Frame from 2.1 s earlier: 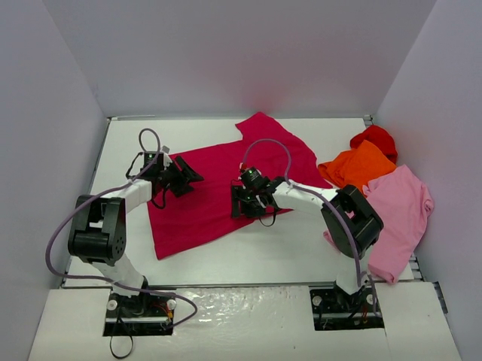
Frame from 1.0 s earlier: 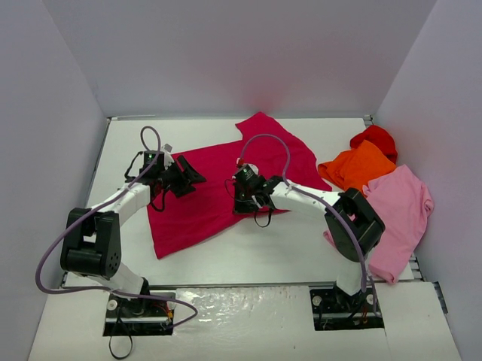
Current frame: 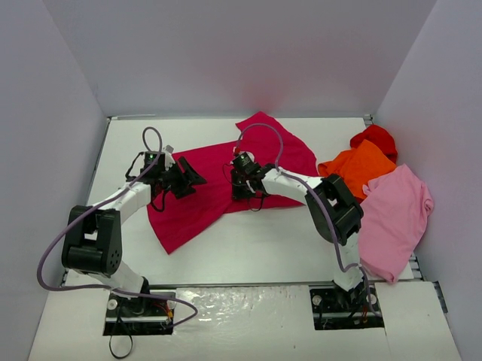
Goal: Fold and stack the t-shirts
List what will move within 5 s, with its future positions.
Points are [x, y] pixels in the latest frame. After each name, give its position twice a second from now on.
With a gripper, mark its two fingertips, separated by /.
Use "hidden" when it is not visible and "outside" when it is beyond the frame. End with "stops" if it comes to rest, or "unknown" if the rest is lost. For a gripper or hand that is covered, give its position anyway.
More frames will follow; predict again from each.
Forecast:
robot's left gripper: [197, 190]/[206, 182] [192, 187]/[200, 180] [175, 186]/[185, 179] [165, 190]/[174, 182] [156, 187]/[166, 179] [155, 191]/[165, 183] [156, 194]/[166, 186] [154, 191]/[164, 183] [151, 190]/[161, 182] [155, 197]/[165, 189] [156, 198]/[165, 190]
robot's right gripper: [233, 199]/[235, 199] [213, 198]/[227, 198] [182, 236]/[194, 235] [176, 250]/[187, 248] [165, 253]/[175, 251] [171, 251]/[171, 251] [171, 249]/[171, 249] [162, 240]/[162, 240] [152, 220]/[152, 220] [159, 190]/[159, 190] [150, 195]/[150, 195]

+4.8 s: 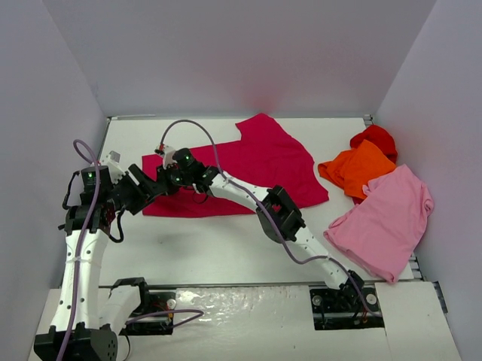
crimson t-shirt: [240, 174] [240, 174] [240, 174] [241, 173] [241, 173] [241, 173] [240, 175] [238, 180] [237, 186] [237, 191] [237, 196]
robot's right gripper: [151, 194]/[151, 194] [151, 194]/[151, 194] [159, 197]/[159, 197] [164, 188]/[177, 182] [161, 186]/[168, 183] [150, 193]/[150, 193] [165, 189]/[165, 189] [166, 197]/[166, 197] [169, 231]/[169, 231] [183, 251]/[183, 251] [207, 248]/[207, 248]

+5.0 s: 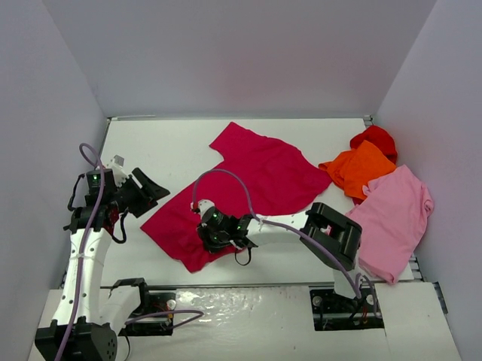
robot's left gripper: [159, 201]/[168, 193] [159, 201]/[168, 192] [159, 198]/[168, 189] [166, 205]/[173, 195] [173, 220]/[179, 209] [177, 217]/[177, 215] [178, 222]/[178, 222] [181, 229]/[181, 229] stops
robot's right gripper: [206, 248]/[206, 248] [199, 258]/[199, 258] [177, 256]/[181, 252] [186, 228]/[198, 220] [179, 265]/[189, 255] [176, 268]/[185, 259] [171, 268]/[180, 259] [172, 268]/[179, 262] [174, 262]/[180, 256] [179, 252]/[183, 248] [180, 251]/[180, 251]

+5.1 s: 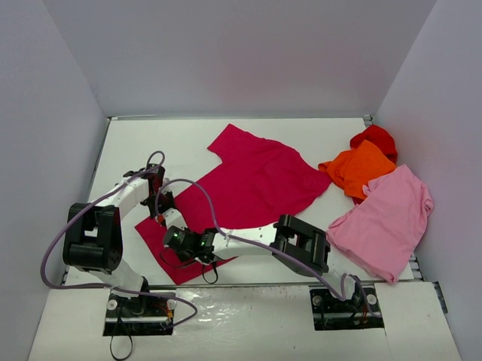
crimson t-shirt: [231, 203] [231, 203] [231, 203] [231, 203] [231, 204] [231, 204] [227, 207] [225, 208] stops
robot's right gripper: [180, 252]/[180, 252] [171, 254]/[178, 249] [169, 248]/[175, 243] [176, 244]/[176, 244] [180, 246]/[180, 246] [176, 255]/[176, 255] [164, 280]/[164, 280] [164, 282]/[164, 282] [165, 291]/[165, 291] [178, 293]/[178, 293] [181, 293]/[181, 293]

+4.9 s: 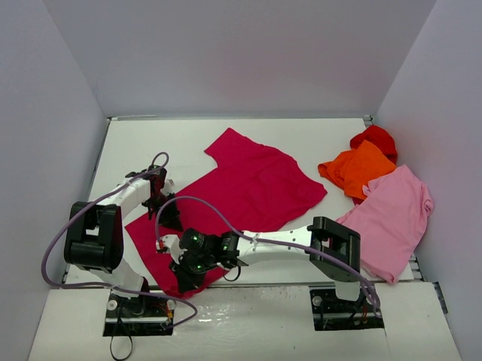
robot's left gripper: [183, 230]/[183, 230] [183, 230]/[183, 230] [183, 230]/[183, 230] [183, 231]/[183, 231] [183, 226]/[183, 226] [172, 203]/[172, 203] [168, 191]/[168, 191] [177, 197]/[177, 197] [160, 191]/[160, 191] [162, 193]/[162, 193] [163, 196]/[164, 195]
robot's right gripper: [181, 292]/[181, 292] [171, 288]/[171, 288] [167, 274]/[167, 274] [163, 257]/[163, 257] [162, 241]/[162, 241] [141, 243]/[143, 239] [151, 243]/[157, 229] [262, 188]/[271, 187] [250, 196]/[260, 194] [240, 199]/[249, 197] [238, 198]/[245, 196]

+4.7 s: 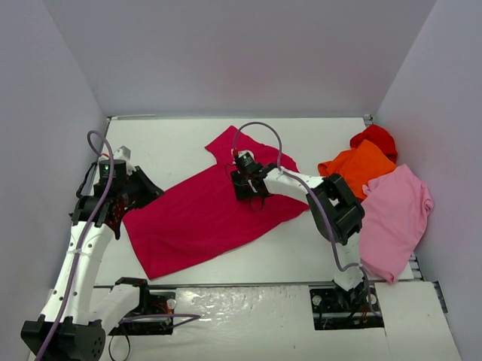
crimson t-shirt: [221, 205] [220, 205] [220, 205] [220, 205] [217, 204] [214, 203] [216, 197] [217, 191] [219, 190] [221, 189] [223, 188]
robot's left gripper: [162, 194]/[163, 193] [163, 196]/[164, 195] [163, 195]/[164, 195] [164, 196]/[164, 195] [164, 196]/[165, 196] [164, 197]/[165, 197] [163, 197]/[164, 197] [162, 199]/[163, 198] [161, 199]/[162, 198] [170, 199]/[170, 199] [194, 210]/[194, 210]
robot's right gripper: [239, 199]/[247, 197] [238, 198]/[245, 197] [245, 200]/[245, 200] [244, 198]/[244, 198] [236, 178]/[236, 178] [248, 171]/[248, 171] [254, 159]/[254, 159] [260, 146]/[260, 146] [248, 148]/[248, 148] [268, 163]/[268, 163] [290, 159]/[293, 160]

